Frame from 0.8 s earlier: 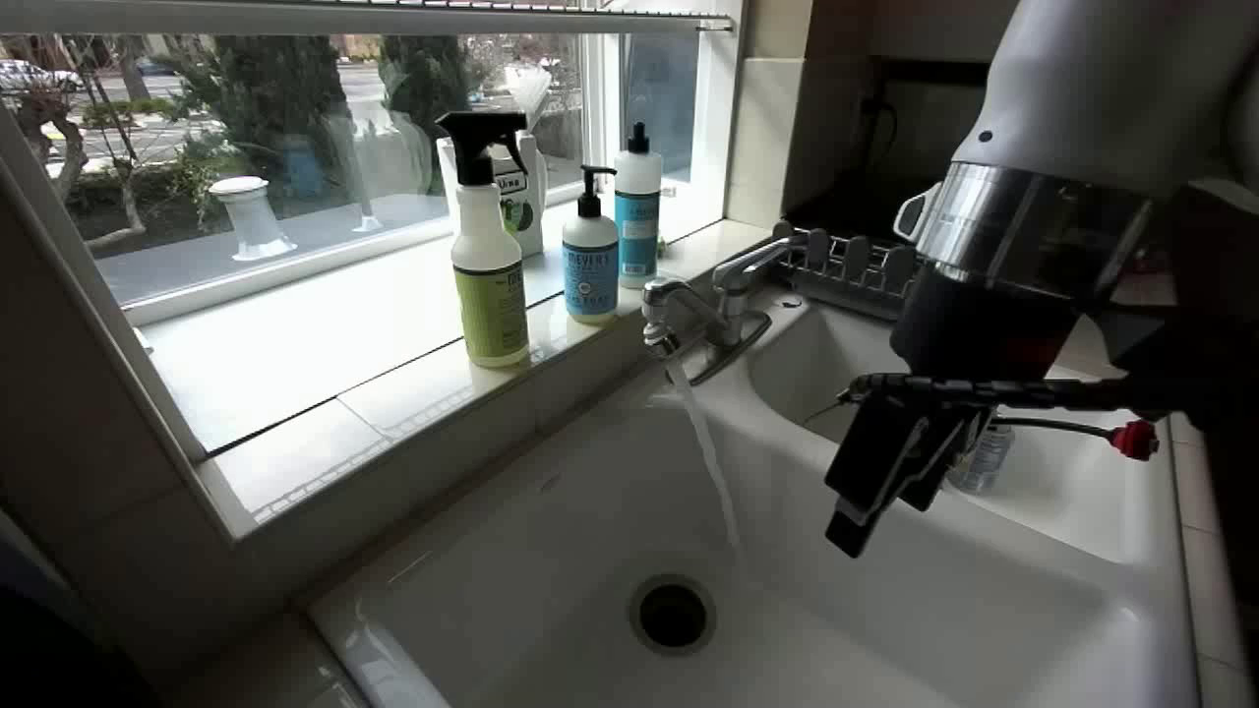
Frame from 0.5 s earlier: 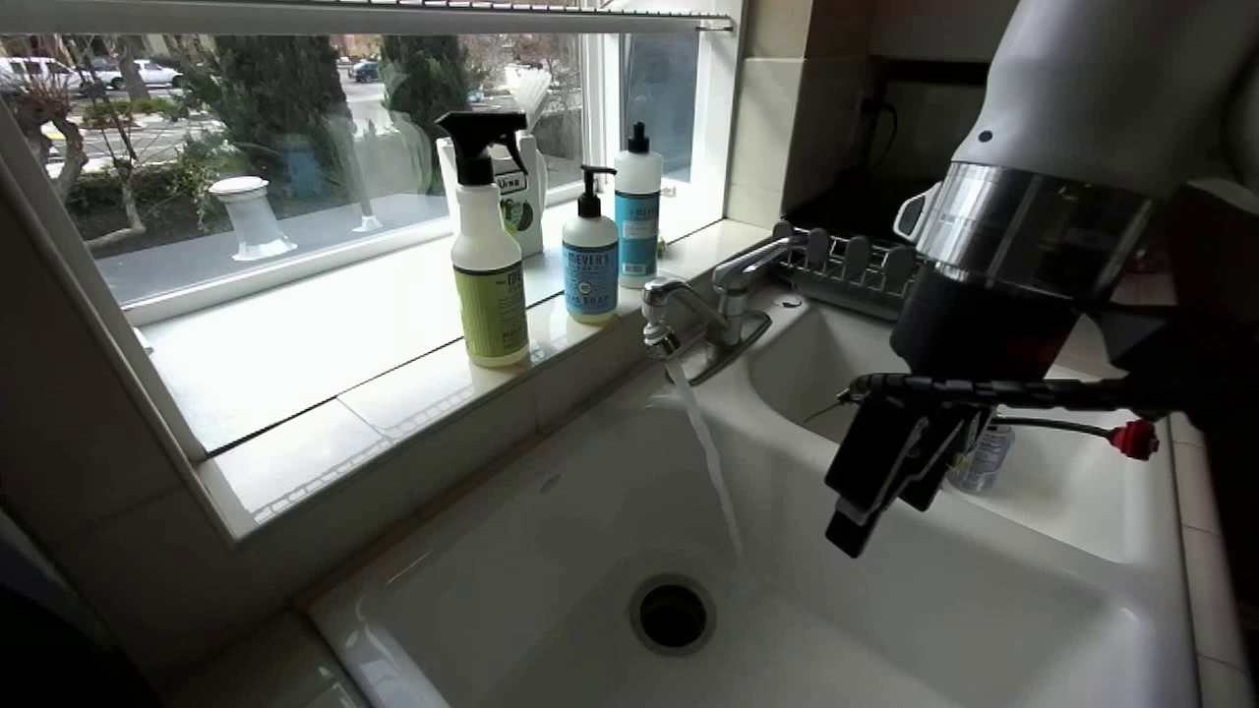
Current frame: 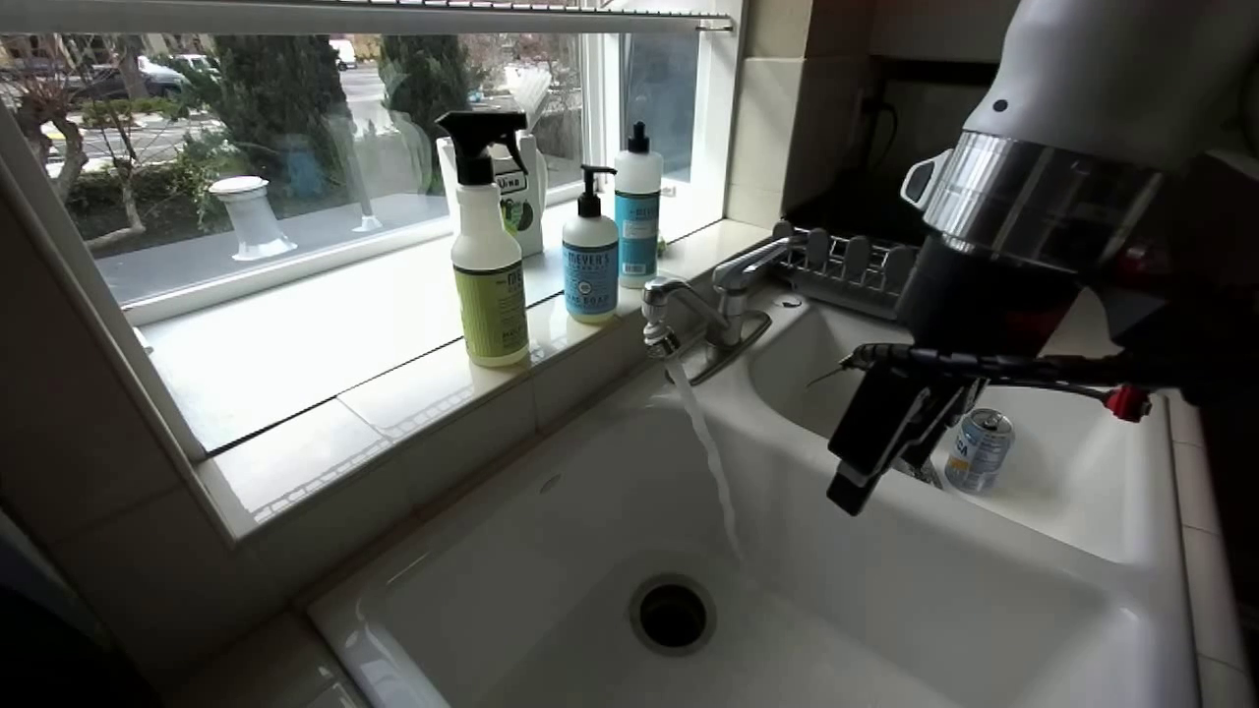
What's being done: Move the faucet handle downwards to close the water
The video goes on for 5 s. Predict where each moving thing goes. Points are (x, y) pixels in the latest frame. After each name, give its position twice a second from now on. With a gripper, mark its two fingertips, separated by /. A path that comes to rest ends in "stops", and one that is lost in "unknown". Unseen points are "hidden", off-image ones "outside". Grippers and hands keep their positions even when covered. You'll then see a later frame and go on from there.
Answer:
black robot gripper: (840, 501)/(854, 509) (855, 369)/(867, 378) (844, 228)/(854, 237) (852, 124)/(861, 134) (840, 106)/(850, 114) (812, 119)/(822, 125) (798, 159)/(807, 164) (784, 200)/(794, 204) (778, 229)/(787, 233) (782, 240)/(792, 244) (781, 250)/(790, 254)

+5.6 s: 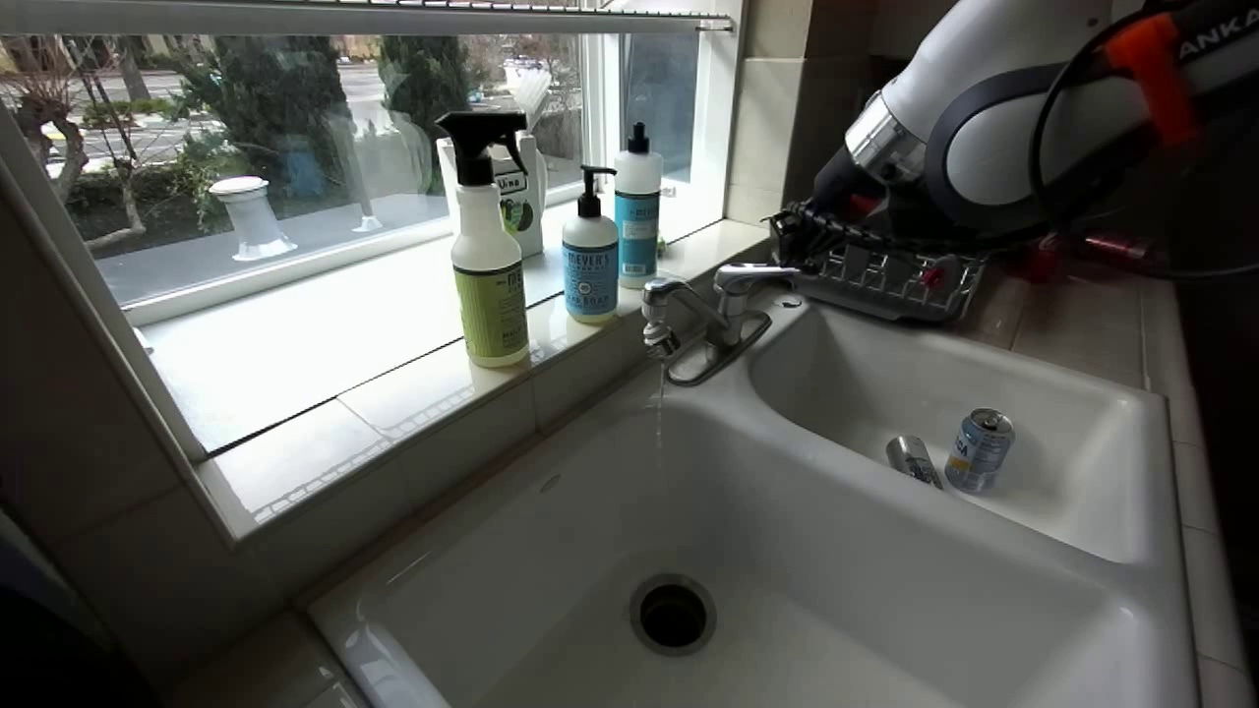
black robot gripper: (777, 262)/(787, 265) (776, 260)/(786, 264) (776, 259)/(785, 263) (777, 255)/(786, 259) (785, 242)/(795, 247) (793, 230)/(803, 235) (807, 226)/(817, 232) (838, 246)/(849, 254) (869, 267)/(880, 276) (883, 277)/(895, 287) (885, 279)/(897, 289)

